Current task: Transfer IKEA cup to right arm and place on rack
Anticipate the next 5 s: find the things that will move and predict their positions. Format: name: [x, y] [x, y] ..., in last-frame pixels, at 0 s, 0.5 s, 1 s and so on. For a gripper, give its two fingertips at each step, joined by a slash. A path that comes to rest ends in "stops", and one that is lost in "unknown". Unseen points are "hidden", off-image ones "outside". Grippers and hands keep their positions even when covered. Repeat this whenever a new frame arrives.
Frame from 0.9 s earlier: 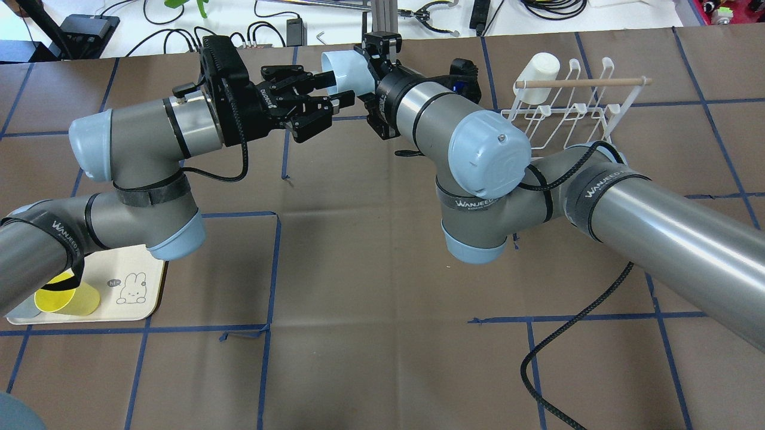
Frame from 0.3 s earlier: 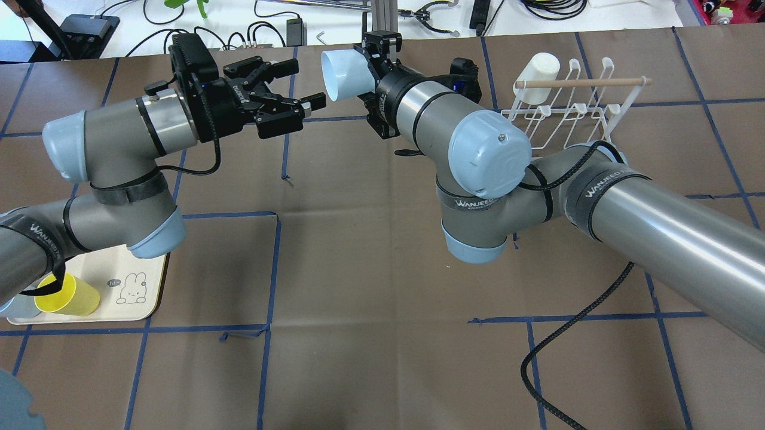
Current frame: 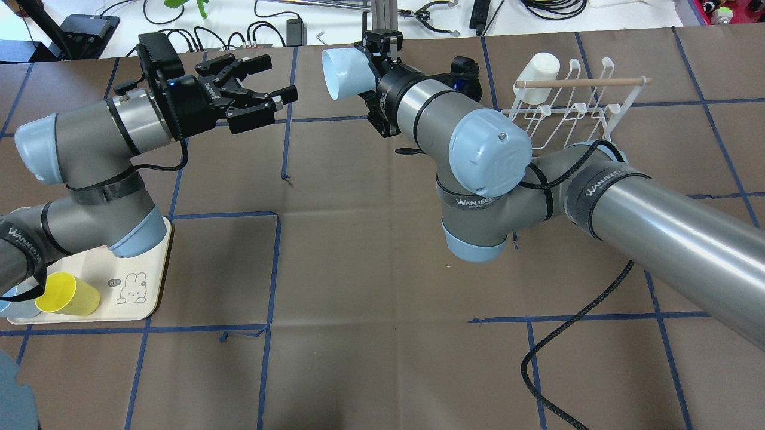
light blue cup: [349, 73] [407, 48] [471, 36] [517, 31] [592, 25] [619, 23] [628, 24] [618, 36] [609, 51] [603, 70] [601, 76]
robot's left gripper: [265, 60]/[290, 88] [230, 48]/[261, 70] [205, 42]/[244, 54] [199, 62]/[245, 71] [167, 90]/[223, 93] [167, 121]/[227, 112] [170, 149]/[229, 140] stops
robot's right gripper: [362, 46]/[363, 87] [418, 22]/[418, 62] [476, 3]/[491, 36] [527, 1]/[559, 15] outside [624, 5]/[661, 5] [617, 9]/[653, 9] [598, 25]/[633, 24] [594, 37]/[628, 36] [592, 35]/[640, 35] [601, 15]/[653, 13]

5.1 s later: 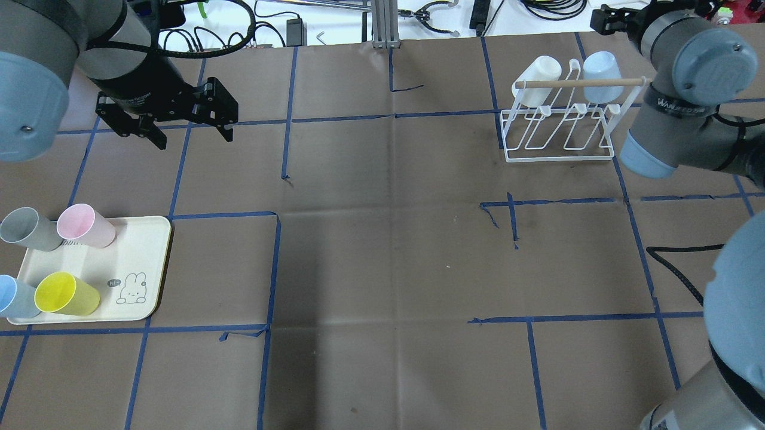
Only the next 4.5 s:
robot's right gripper: [605, 8]/[658, 7] outside [565, 50]/[623, 48] [530, 117]/[587, 115] [524, 146]/[586, 151] [526, 141]/[590, 148] [507, 146]/[571, 150] stops

